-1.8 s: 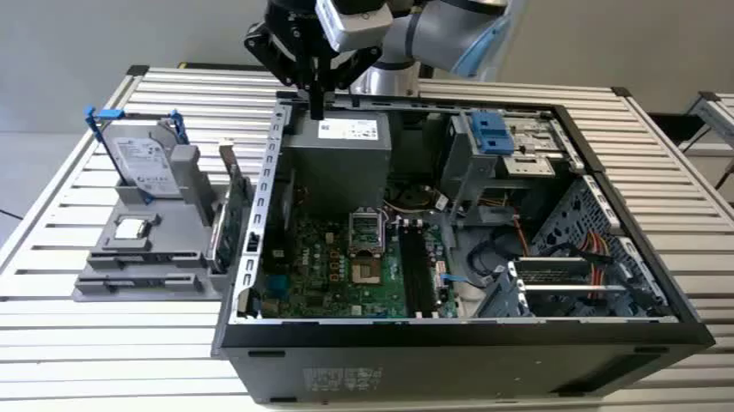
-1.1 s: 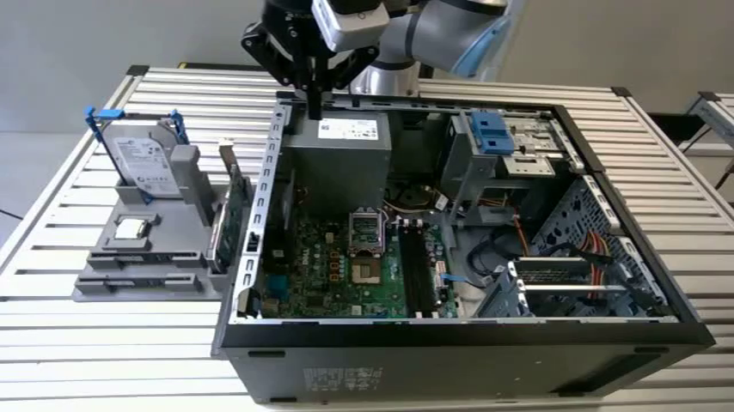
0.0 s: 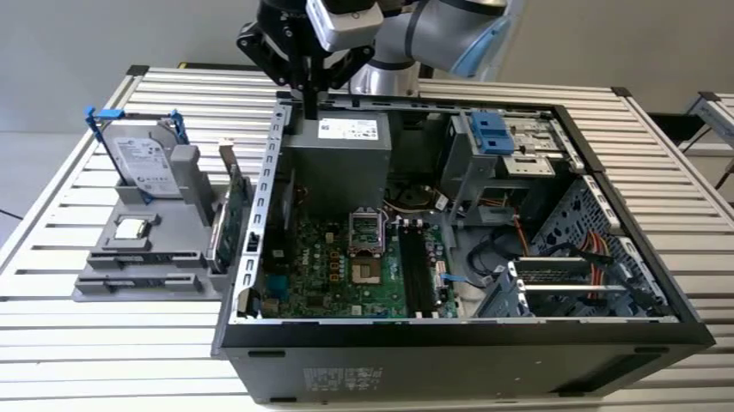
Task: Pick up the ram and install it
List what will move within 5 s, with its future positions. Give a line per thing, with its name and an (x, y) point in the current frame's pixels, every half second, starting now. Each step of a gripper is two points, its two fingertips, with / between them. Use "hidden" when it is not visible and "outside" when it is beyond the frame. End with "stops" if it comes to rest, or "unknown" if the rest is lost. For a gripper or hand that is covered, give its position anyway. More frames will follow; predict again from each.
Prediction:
gripper: (312, 114)/(312, 114) (311, 114)/(311, 114) (309, 114)/(309, 114) (308, 114)/(308, 114) (306, 114)/(306, 114) (300, 114)/(300, 114) (294, 114)/(294, 114) (291, 114)/(291, 114) (289, 113)/(289, 113) (283, 113)/(283, 113) (280, 113)/(280, 113)

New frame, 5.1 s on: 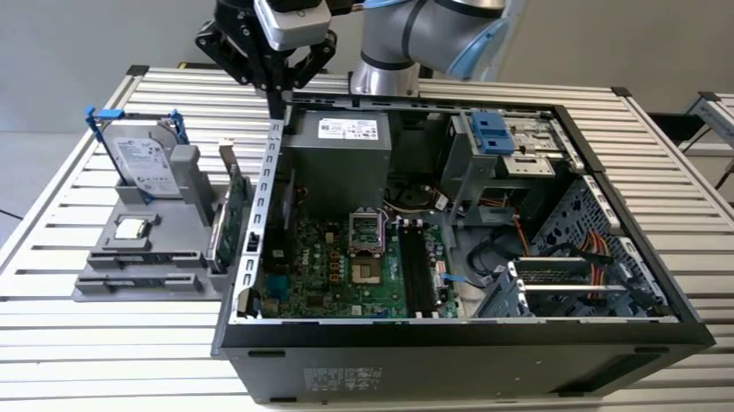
gripper: (279, 113)/(279, 113) (274, 113)/(274, 113) (268, 113)/(268, 113) (262, 113)/(262, 113) (256, 113)/(256, 113) (250, 113)/(250, 113) (244, 113)/(244, 113) (238, 113)/(238, 113) (232, 113)/(232, 113) (227, 113)/(227, 113) (221, 113)/(221, 113)

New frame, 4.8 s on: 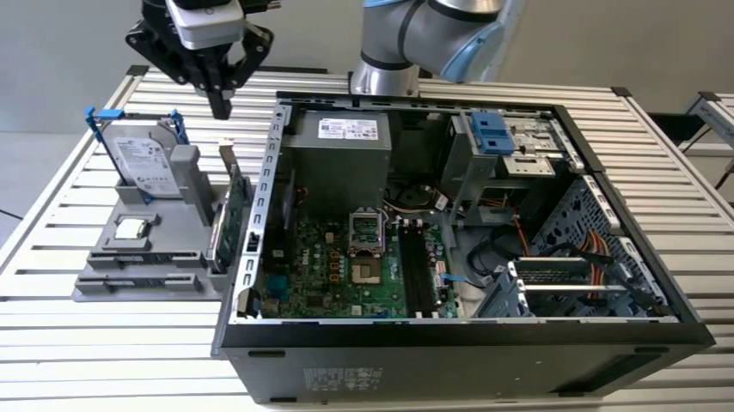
gripper: (223, 113)/(223, 113) (217, 113)/(217, 113) (211, 113)/(211, 113) (204, 113)/(204, 113) (198, 113)/(198, 113) (191, 113)/(191, 113) (185, 113)/(185, 113) (178, 113)/(178, 113) (171, 113)/(171, 113) (164, 112)/(164, 112) (156, 112)/(156, 112)

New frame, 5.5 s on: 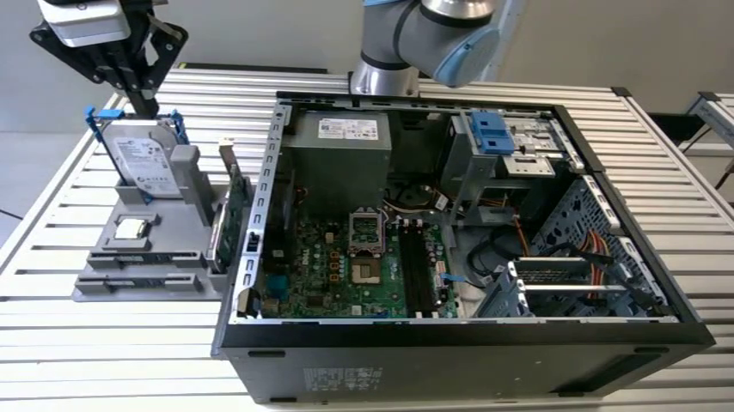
gripper: (149, 112)/(149, 112) (141, 112)/(141, 112) (134, 112)/(134, 112) (125, 112)/(125, 112) (117, 112)/(117, 112) (110, 112)/(110, 112) (105, 111)/(105, 111) (101, 111)/(101, 111) (101, 111)/(101, 111) stops

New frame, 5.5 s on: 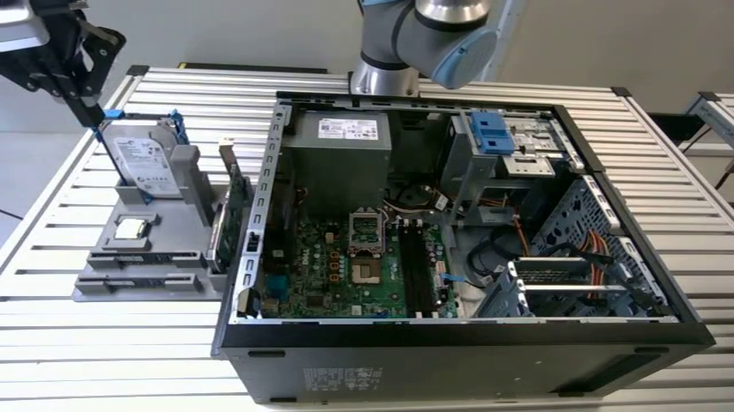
gripper: (95, 120)/(95, 120) (93, 124)/(93, 124) (90, 128)/(90, 128) (87, 133)/(87, 133) (83, 138)/(83, 138) (82, 140)/(82, 140) (79, 144)/(79, 144) (75, 149)/(75, 149) (72, 154)/(72, 154) (68, 160)/(68, 160) (66, 163)/(66, 163)

